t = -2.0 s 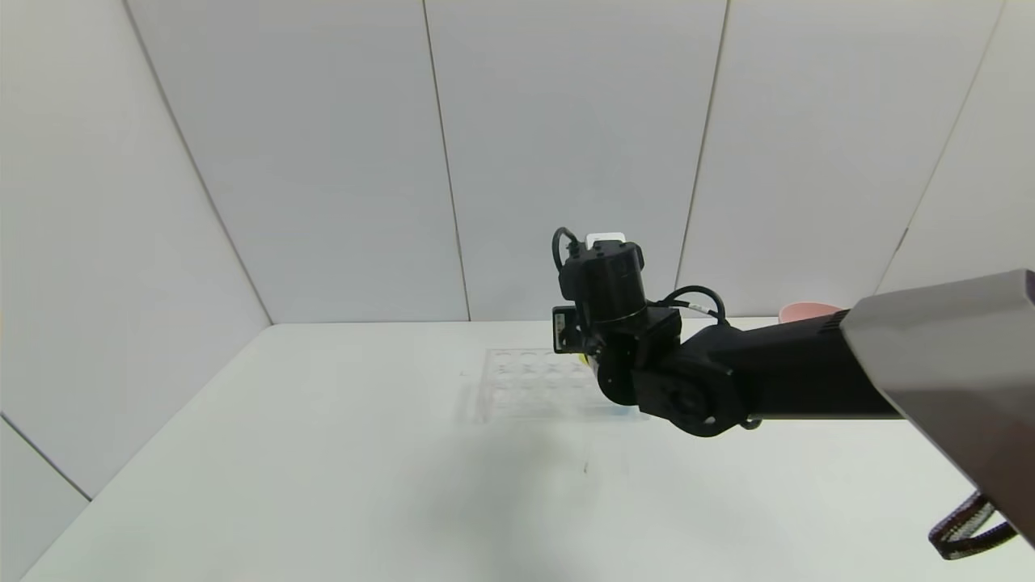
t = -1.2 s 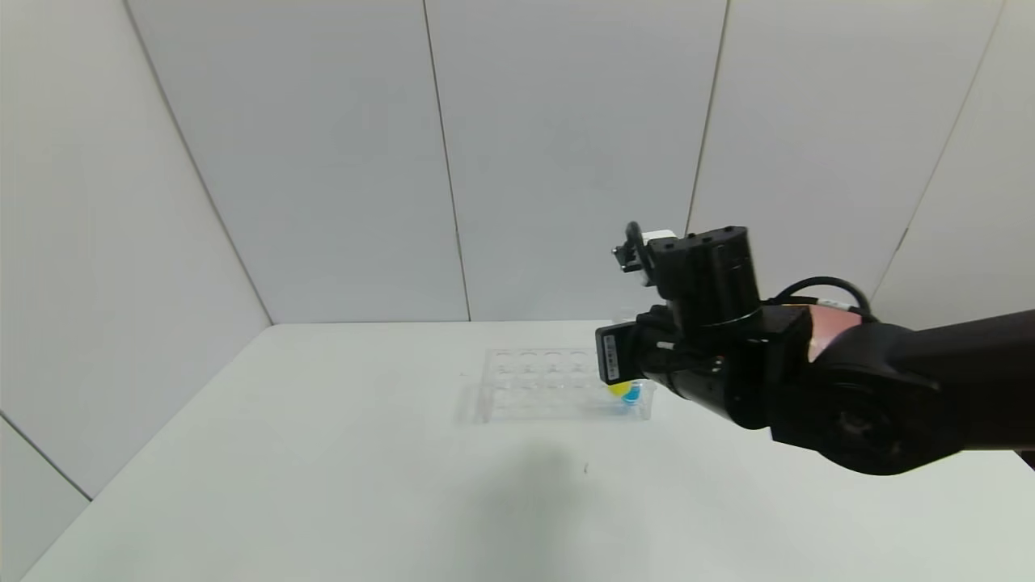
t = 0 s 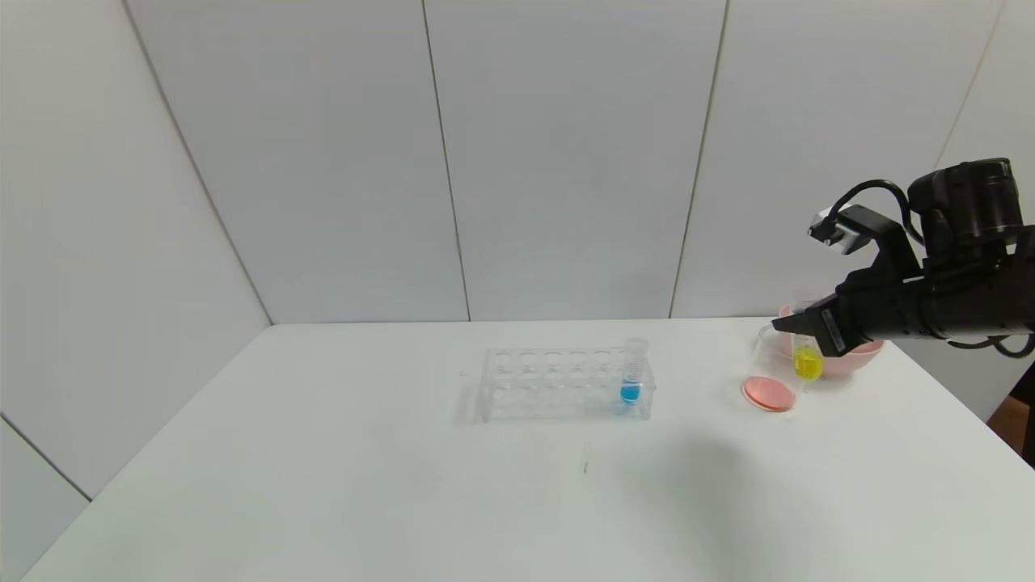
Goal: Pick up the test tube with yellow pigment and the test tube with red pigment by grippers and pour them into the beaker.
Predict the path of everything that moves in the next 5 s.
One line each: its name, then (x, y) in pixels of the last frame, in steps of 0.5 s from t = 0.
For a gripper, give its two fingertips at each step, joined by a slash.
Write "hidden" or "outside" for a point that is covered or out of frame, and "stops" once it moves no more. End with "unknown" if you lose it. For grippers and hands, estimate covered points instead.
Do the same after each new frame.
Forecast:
test tube with yellow pigment: (805, 336) (854, 328) (862, 317) (865, 309) (874, 310) (871, 317) (861, 324) (856, 326) (861, 325) (867, 324) (870, 328)
robot's right gripper: (780, 324)/(797, 316) (831, 318)/(845, 306) (834, 308)/(846, 296) (839, 307)/(846, 293) (847, 312)/(853, 296) (845, 323)/(849, 306) (835, 332)/(839, 315) (830, 334)/(834, 316) (837, 334)/(840, 316) (846, 332)/(849, 313) (853, 338)/(855, 319)

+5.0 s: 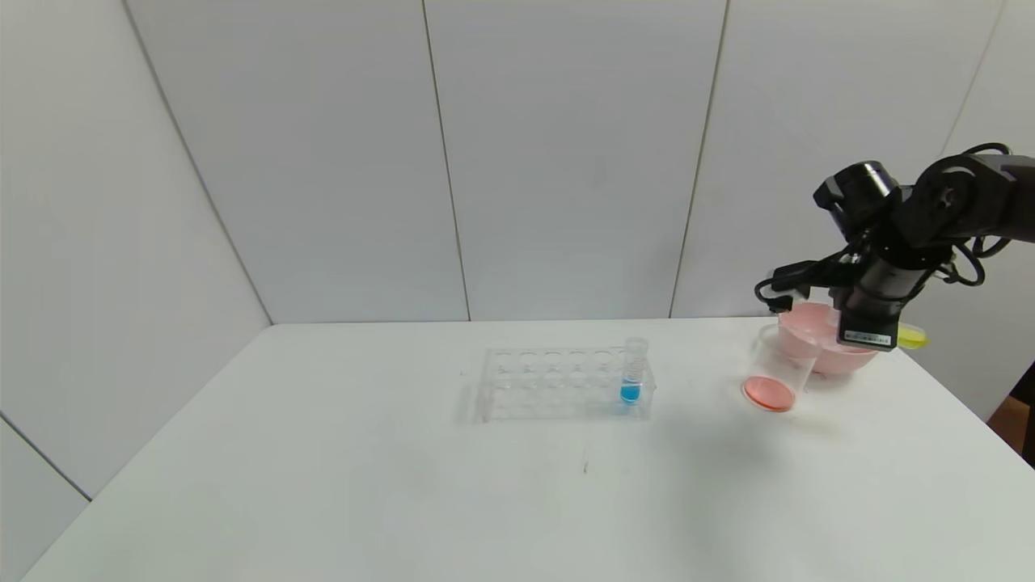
test tube with yellow pigment: (870, 328) (865, 330) (865, 330) (867, 328) (871, 324) (876, 320) (875, 314) (872, 314) (849, 317) (851, 313) (871, 280)
robot's right gripper: (853, 338)/(855, 319) (852, 341)/(854, 322) (853, 338)/(854, 319) (853, 341)/(853, 321) (855, 338)/(853, 318) (861, 332)/(858, 311) (857, 325)/(853, 304) (855, 325)/(851, 304) (832, 327)/(833, 307) (824, 321)/(833, 305) (841, 258)/(859, 253)

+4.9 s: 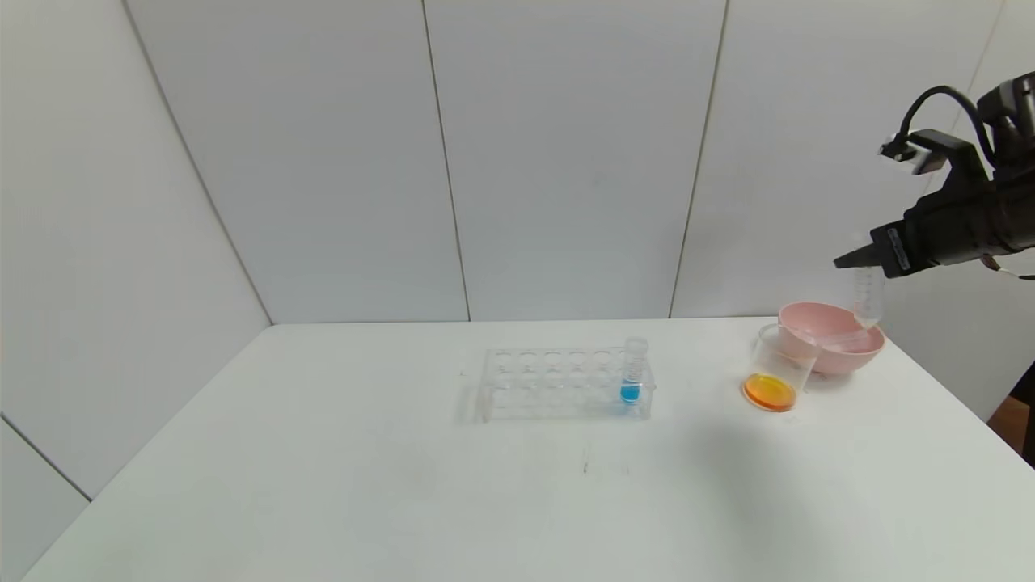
test tube with yellow pigment: (868, 283) (890, 260) (889, 266) (879, 282) (857, 304) (841, 316) (832, 327) (822, 339) stops
robot's right gripper: (842, 268)/(860, 263) (865, 229)/(886, 229) (892, 237)/(914, 240) (877, 254)/(899, 257) (846, 286)/(866, 288) (835, 289)/(854, 292) (828, 289)/(861, 293) (819, 287)/(873, 294) (786, 273)/(847, 279) (737, 252)/(801, 254) (789, 239)/(872, 240)

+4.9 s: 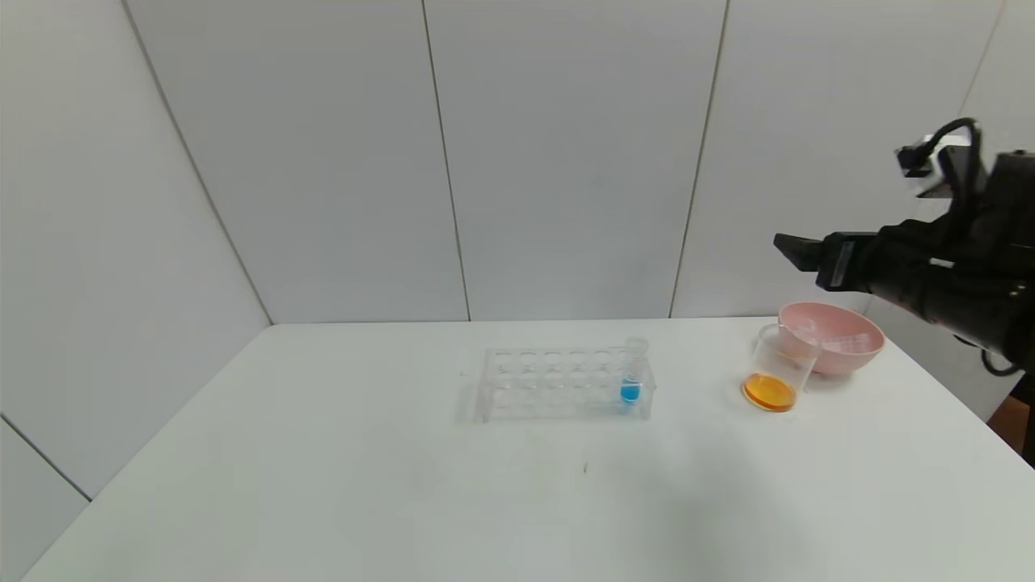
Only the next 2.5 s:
robot's right gripper: (776, 242)/(855, 243) (984, 259)/outside outside stops

